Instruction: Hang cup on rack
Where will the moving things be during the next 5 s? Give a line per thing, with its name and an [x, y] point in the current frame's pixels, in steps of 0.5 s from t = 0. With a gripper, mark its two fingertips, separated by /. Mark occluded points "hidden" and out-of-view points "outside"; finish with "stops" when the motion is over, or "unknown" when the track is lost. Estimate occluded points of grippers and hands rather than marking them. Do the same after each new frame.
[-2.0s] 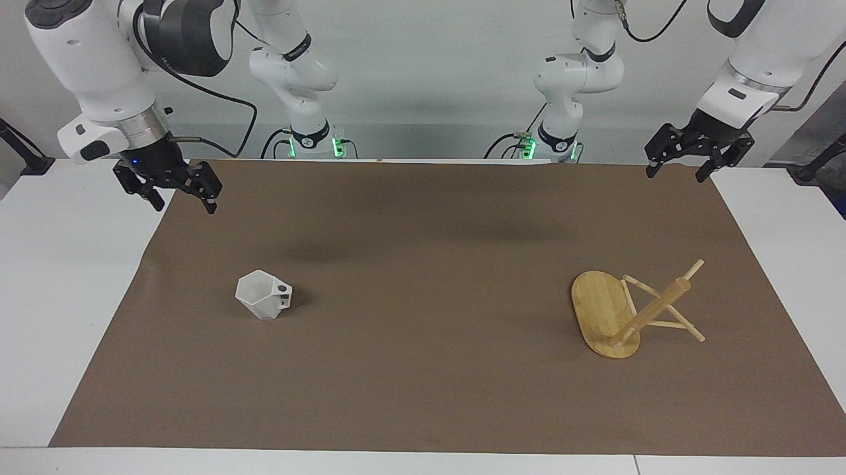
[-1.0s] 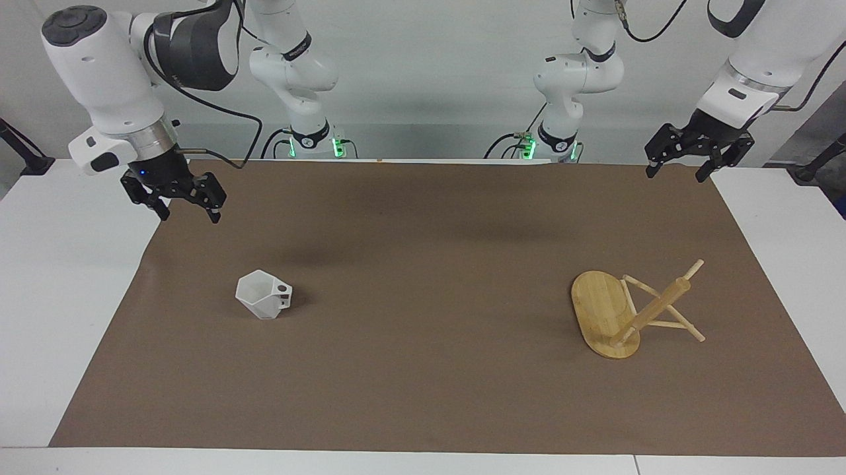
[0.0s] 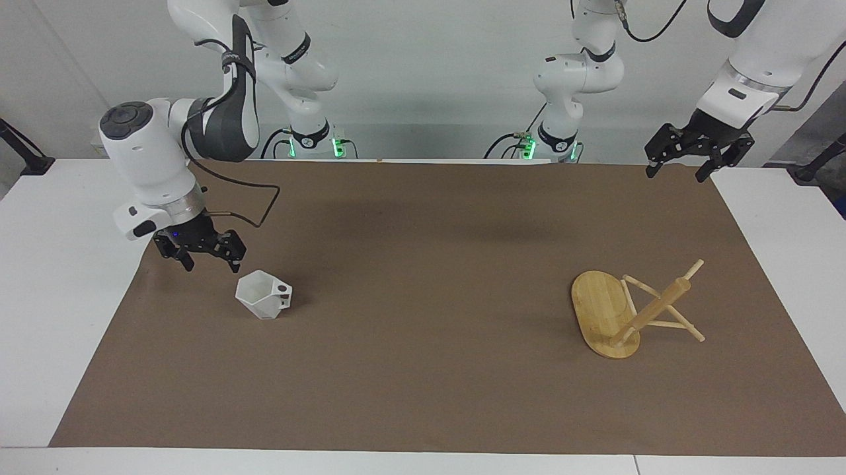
white hexagonal cup: [263, 294] [263, 294] [263, 294] [263, 294] [263, 294] [263, 294] [263, 294] [265, 294] [267, 294] [266, 292] [303, 260]
robot's right gripper: [192, 269]/[235, 270] [201, 282]/[243, 283] [207, 291]/[248, 292] [211, 294]/[251, 294] [216, 295]/[256, 295] [223, 296]/[253, 297] [223, 296]/[253, 297] [228, 297]/[254, 297] [245, 298]/[246, 298] [242, 299]/[244, 299] [266, 271]/[268, 271]

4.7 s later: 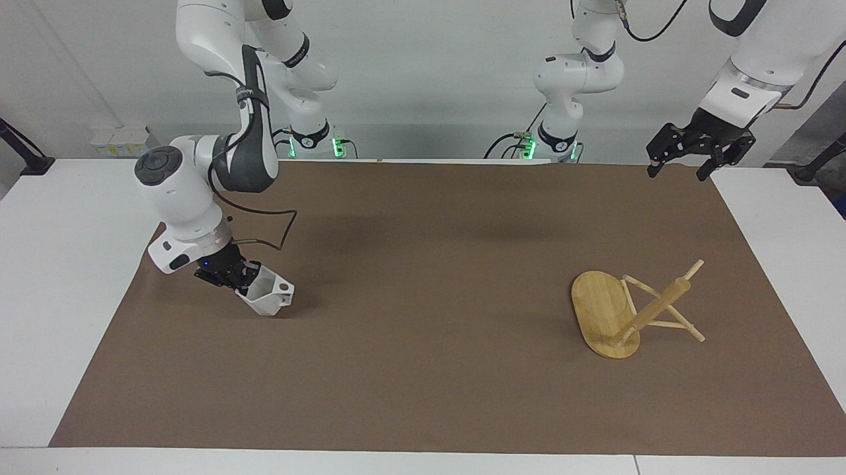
white hexagonal cup: [266, 290] [331, 238] [396, 187] [451, 172] [513, 173] [539, 177] stops
robot's left gripper: [654, 173]/[700, 176] [652, 174]/[695, 174] [636, 176]/[667, 170] [633, 186]/[637, 169] [611, 217]/[596, 187] [592, 215]/[572, 179] [572, 213]/[556, 175] [559, 208]/[545, 171] [559, 208]/[545, 170] [558, 209]/[545, 178] [556, 209]/[545, 181]
robot's right gripper: [244, 293]/[245, 293] [294, 253]/[296, 253] [373, 203]/[374, 202] [427, 189]/[428, 188] [487, 188]/[488, 186] [514, 191]/[515, 190] stops

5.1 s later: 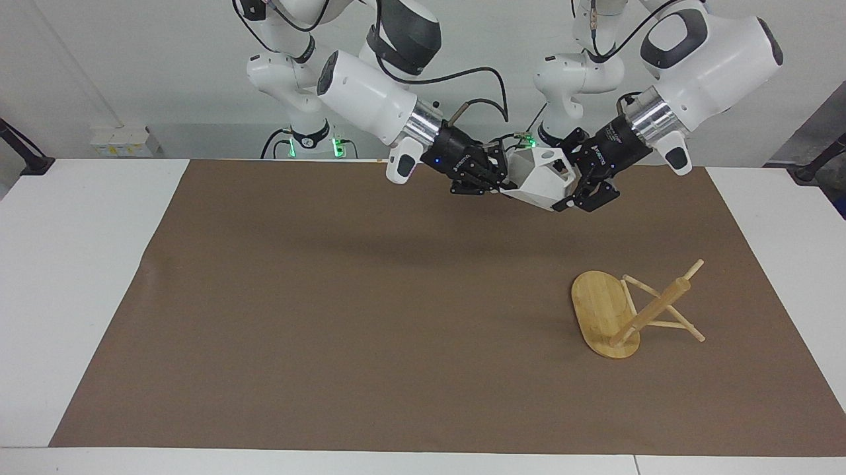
white hexagonal cup: [539, 177] [542, 177] [540, 184] [549, 204] [568, 234] [585, 264] [601, 286] [615, 293] [620, 295] [629, 306] [632, 309]
robot's left gripper: [556, 209]/[544, 181] [557, 208]/[544, 180] [559, 213]/[544, 185] [573, 228]/[552, 202] [589, 246]/[563, 223] [601, 275]/[573, 256] [614, 285]/[584, 269] [624, 291]/[595, 277] [623, 291]/[595, 278] [639, 283]/[599, 265] [649, 264]/[609, 238]
robot's right gripper: [513, 193]/[516, 192] [509, 197]/[518, 190] [496, 204]/[517, 189] [455, 214]/[489, 186] [366, 253]/[400, 234] [254, 260]/[298, 255] [206, 240]/[253, 243] [212, 219]/[259, 222] [200, 213]/[246, 217] stops

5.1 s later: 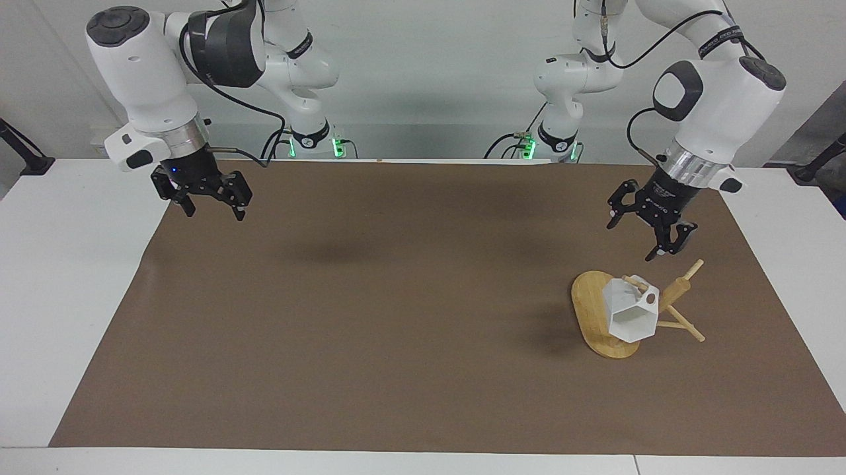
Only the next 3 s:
robot's left gripper: [649, 258]/[613, 229] [638, 244]/[627, 215] [626, 232]/[644, 216] [637, 217]/[678, 213] [652, 172]/[700, 172] [659, 160]/[709, 163] [658, 160]/[708, 163]
robot's right gripper: [193, 214]/[240, 218] [187, 208]/[234, 212] [177, 195]/[226, 198] [177, 193]/[226, 196] [177, 192]/[226, 196] [185, 180]/[232, 184] [185, 179]/[232, 183]

